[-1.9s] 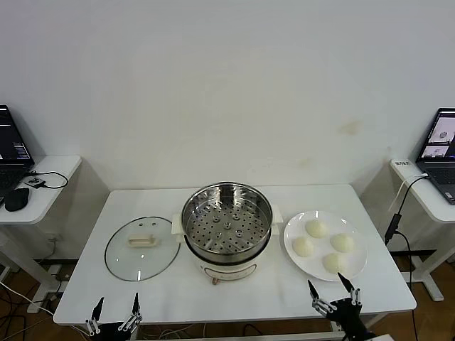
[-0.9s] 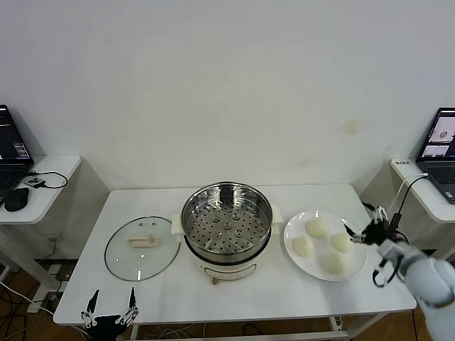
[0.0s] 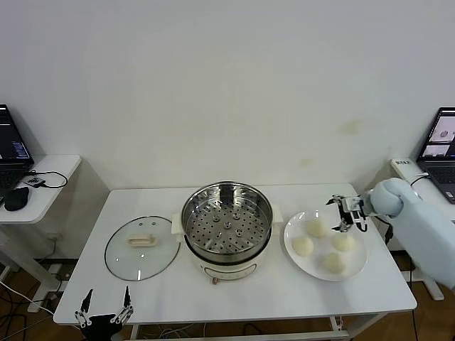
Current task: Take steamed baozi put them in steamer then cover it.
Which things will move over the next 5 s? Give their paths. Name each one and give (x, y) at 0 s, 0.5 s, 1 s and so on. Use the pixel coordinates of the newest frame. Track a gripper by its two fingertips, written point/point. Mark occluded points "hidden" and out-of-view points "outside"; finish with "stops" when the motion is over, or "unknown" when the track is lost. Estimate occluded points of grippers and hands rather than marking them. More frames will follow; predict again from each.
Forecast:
white baozi: (316, 228) (316, 228) (316, 228) (316, 227) (316, 215) (291, 174) (249, 181) (229, 195) (225, 201) stops
robot's left gripper: (90, 290)/(126, 287) (87, 289)/(123, 286) (84, 288)/(119, 285) (83, 288)/(119, 284) (86, 287)/(121, 283) (87, 282)/(122, 279) (83, 280)/(119, 277) (82, 281)/(117, 277) (81, 279)/(117, 275) (81, 279)/(117, 275) (79, 276)/(115, 272)
robot's right gripper: (326, 210)/(331, 233) (321, 216)/(328, 238) (317, 218)/(324, 239) (316, 221)/(321, 237) (313, 201)/(319, 217) (280, 163)/(287, 181) (237, 176)/(249, 192) (220, 193)/(236, 204) (217, 198)/(235, 207) (220, 183)/(241, 199) (272, 178)/(287, 203)

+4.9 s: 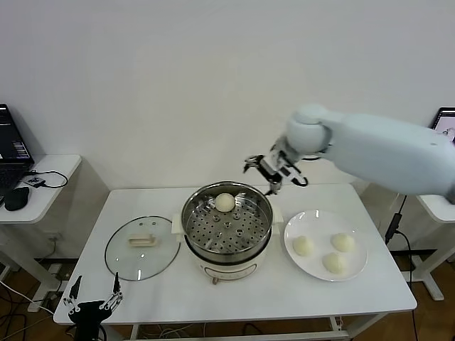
white baozi: (303, 246) (303, 246) (303, 246) (303, 246) (303, 246) (307, 233) (311, 220) (271, 193) (229, 201) (208, 215) (205, 222)
robot's left gripper: (79, 277)/(115, 273) (76, 274)/(112, 271) (69, 275)/(105, 271) (67, 275)/(104, 271) (68, 275)/(105, 271) (68, 275)/(105, 271) (72, 271)/(109, 267) (73, 267)/(110, 263) (67, 266)/(104, 262) stops
robot's right gripper: (259, 176)/(275, 200) (308, 196)/(319, 222) (313, 217)/(322, 242) (307, 232)/(316, 256) (305, 239)/(312, 260) (305, 237)/(310, 255) (309, 206)/(314, 224) (266, 180)/(271, 201) (224, 193)/(227, 213) (208, 208)/(209, 228) (207, 209)/(209, 235)

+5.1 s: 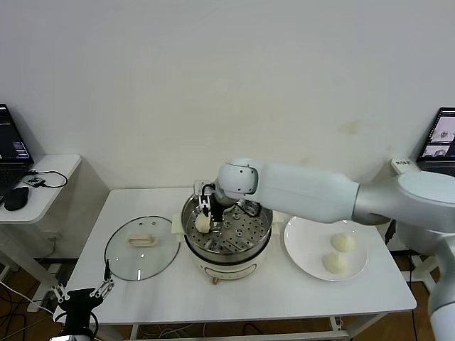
white baozi: (334, 263) (334, 263) (334, 263) (334, 263) (334, 263) (334, 262) (330, 245) (323, 217) (288, 221) (252, 225) (223, 231)
robot's right gripper: (209, 207)/(212, 233) (248, 193)/(255, 220) (312, 210)/(322, 237) (340, 237)/(350, 264) (342, 250)/(350, 276) (333, 254)/(340, 275) (334, 250)/(340, 269) (319, 206)/(323, 225) (262, 183)/(269, 203) (225, 210)/(239, 227) (215, 228)/(233, 241)

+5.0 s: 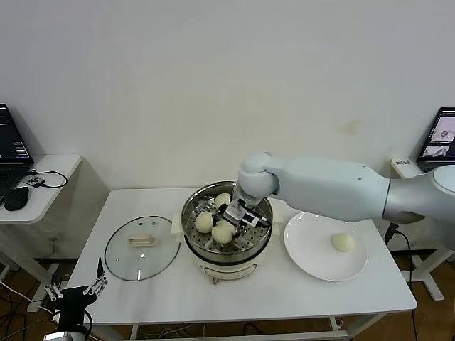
white baozi: (343, 242) (343, 242) (343, 242) (343, 242) (343, 242) (343, 240) (342, 236) (342, 232) (304, 211) (262, 189) (255, 206)
robot's right gripper: (215, 229)/(234, 241) (215, 233)/(238, 245) (229, 199)/(251, 219) (306, 187)/(317, 213) (346, 214)/(352, 239) (349, 229)/(354, 253) (345, 235)/(348, 254) (343, 229)/(346, 245) (317, 184)/(320, 203) (264, 181)/(265, 201) (255, 202)/(255, 221)

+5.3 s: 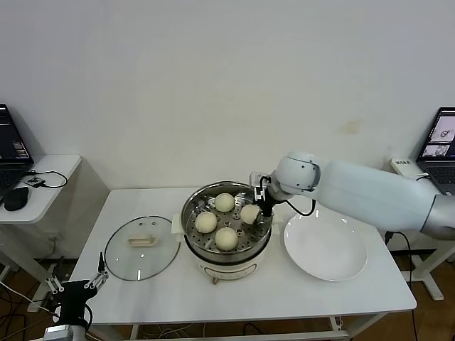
glass lid with cream handle: (142, 249) (142, 249) (142, 249) (142, 249) (142, 249) (142, 249) (142, 249) (142, 249) (142, 249) (136, 244) (118, 238)
robot's left gripper: (61, 257)/(99, 253) (61, 256)/(99, 252) (58, 253)/(96, 249) (67, 250)/(103, 250) (84, 242)/(113, 253) (120, 237)/(130, 253) (134, 228)/(139, 245) (139, 222)/(142, 239) (138, 217)/(141, 231) (137, 220)/(138, 225) (118, 216)/(118, 217)
robot's right gripper: (255, 207)/(255, 225) (251, 209)/(250, 229) (253, 192)/(250, 219) (271, 170)/(255, 194) (337, 182)/(307, 193) (391, 226)/(356, 228) (404, 242)/(368, 241) (405, 249)/(369, 248) (404, 253)/(369, 252) (400, 253)/(366, 252) (393, 249)/(359, 250)

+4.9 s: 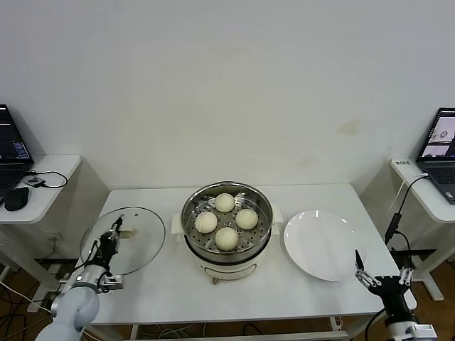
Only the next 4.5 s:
glass lid with cream handle: (122, 241) (121, 231) (153, 223) (185, 216) (208, 212) (225, 215) (228, 218) stops
robot's left gripper: (123, 218)/(124, 219) (104, 201)/(105, 203) (140, 195)/(142, 197) (179, 189)/(179, 191) (204, 183)/(204, 185) (222, 187)/(222, 188) (228, 189)/(228, 191) (226, 187)/(227, 196) (210, 193)/(217, 215) (146, 220)/(173, 236)
robot's right gripper: (395, 250)/(361, 251) (385, 247)/(352, 249) (377, 252)/(343, 254) (360, 256)/(328, 259) (353, 260)/(322, 264) (351, 263)/(320, 267) (351, 263)/(320, 268) (349, 265)/(318, 269) (346, 267)/(316, 272) (335, 270)/(305, 277)

